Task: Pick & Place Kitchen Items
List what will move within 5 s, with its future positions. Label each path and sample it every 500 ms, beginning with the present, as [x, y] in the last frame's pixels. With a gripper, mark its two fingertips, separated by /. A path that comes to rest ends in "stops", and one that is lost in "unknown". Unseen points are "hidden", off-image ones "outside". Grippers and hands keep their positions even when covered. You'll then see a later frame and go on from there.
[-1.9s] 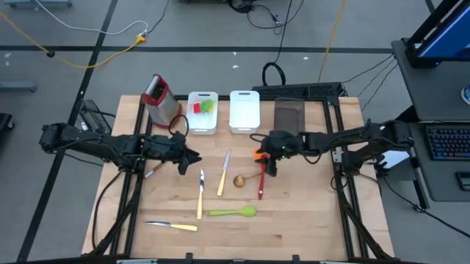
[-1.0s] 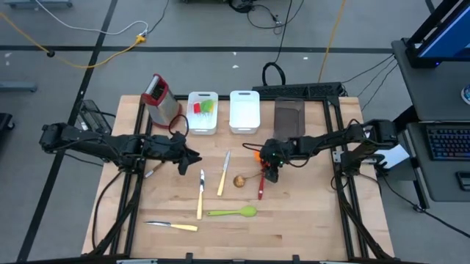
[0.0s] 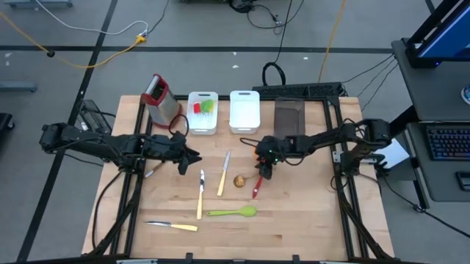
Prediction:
robot's right gripper: [254, 167]/[256, 161] [259, 165]/[262, 159] [258, 159]/[261, 153] [256, 159]/[260, 150] [250, 156]/[254, 147] [244, 153]/[249, 147] [243, 163]/[247, 152] [249, 154]/[256, 145] [253, 157]/[260, 150] [254, 155]/[263, 149] [252, 159]/[261, 153]

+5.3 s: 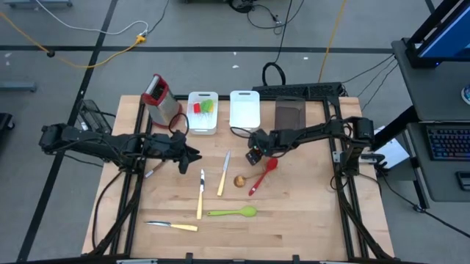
orange silicone brush with clear handle: hidden hidden hidden hidden hidden [245, 155] [238, 151] [226, 149] [219, 147] stops
robot's left gripper: [200, 153]/[202, 157] [200, 153]/[202, 157] [200, 153]/[202, 157] [200, 153]/[202, 157] [200, 153]/[202, 157] [200, 153]/[202, 157] [200, 153]/[202, 157] [203, 149]/[204, 154] [206, 148]/[207, 152] [214, 151]/[218, 156] [220, 153]/[223, 157]
robot's right gripper: [253, 154]/[262, 148] [251, 161]/[260, 155] [251, 160]/[259, 154] [253, 162]/[259, 158] [255, 159]/[257, 158] [244, 156]/[245, 156] [233, 150]/[234, 149] [220, 144]/[221, 144] [215, 140]/[215, 140] stops

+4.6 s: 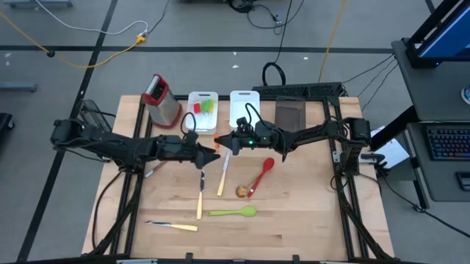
orange silicone brush with clear handle: [217, 146] [217, 146] [217, 144] [214, 144] [210, 144] [206, 138] [201, 127] [201, 113] stops
robot's left gripper: [217, 152]/[220, 156] [220, 155]/[224, 157] [224, 154]/[224, 154] [224, 155]/[224, 155] [220, 156]/[221, 156] [214, 150]/[214, 150] [211, 138]/[211, 138] [211, 119]/[211, 119] [204, 120]/[204, 120] [203, 119]/[203, 119] [200, 120]/[200, 120]
robot's right gripper: [214, 139]/[215, 139] [215, 139]/[215, 138] [215, 138]/[215, 137] [214, 142]/[215, 140] [215, 147]/[217, 144] [215, 148]/[217, 145] [218, 148]/[218, 144] [243, 131]/[242, 127] [262, 128]/[261, 123] stops

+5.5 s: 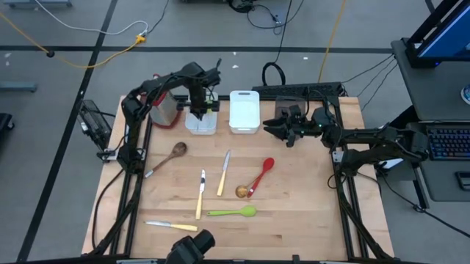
robot's left gripper: [199, 122]/[199, 122] [199, 122]/[199, 122] [198, 119]/[201, 119] [197, 119]/[201, 120] [197, 110]/[201, 111] [213, 121]/[217, 123] [214, 143]/[218, 146] [215, 159]/[219, 162] [211, 170]/[214, 173] [201, 169]/[203, 172] [190, 164]/[191, 168]
robot's right gripper: [264, 128]/[263, 123] [264, 127]/[263, 123] [264, 128]/[263, 123] [263, 128]/[262, 124] [263, 129]/[262, 125] [263, 129]/[262, 125] [263, 129]/[262, 125] [263, 129]/[262, 126] [262, 145]/[260, 140] [260, 162]/[258, 156] [255, 168]/[256, 162]

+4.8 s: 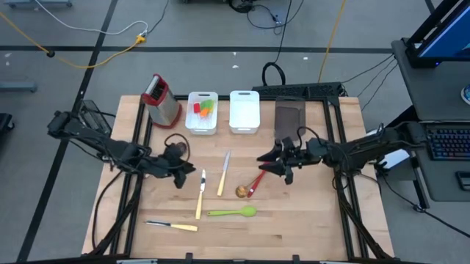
robot's left gripper: [194, 166]/[196, 169] [186, 162]/[187, 166] [182, 152]/[184, 156] [173, 151]/[174, 155] [168, 151]/[169, 155] stops
robot's right gripper: [258, 167]/[257, 160] [256, 165]/[258, 161] [258, 167]/[261, 164] [256, 164]/[259, 162] [253, 157]/[256, 154] [251, 163]/[254, 160] [252, 163]/[256, 160] [252, 170]/[259, 169] [263, 176]/[270, 177] [257, 176]/[264, 178] [257, 175]/[264, 177]

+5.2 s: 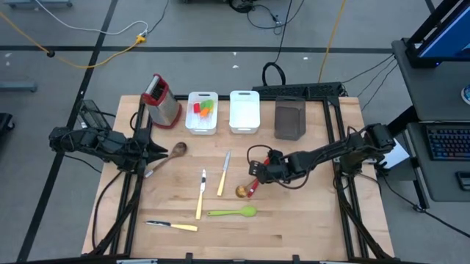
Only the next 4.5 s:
red silicone spoon: [261, 176] [261, 176] [261, 176] [261, 176] [261, 176] [261, 176] [260, 176] [263, 176] [268, 175] [271, 175]
copper metal spoon: [249, 184] [249, 184] [249, 184] [249, 184] [249, 184] [249, 184] [249, 185] [252, 186] [255, 188] [258, 189]
robot's right gripper: [256, 173]/[263, 175] [257, 173]/[264, 176] [259, 172]/[266, 175] [258, 170]/[264, 173] [259, 172]/[265, 175] [259, 172]/[265, 175] [262, 171]/[263, 171] [262, 170]/[263, 171] [261, 171]/[262, 171] [272, 172]/[273, 172]

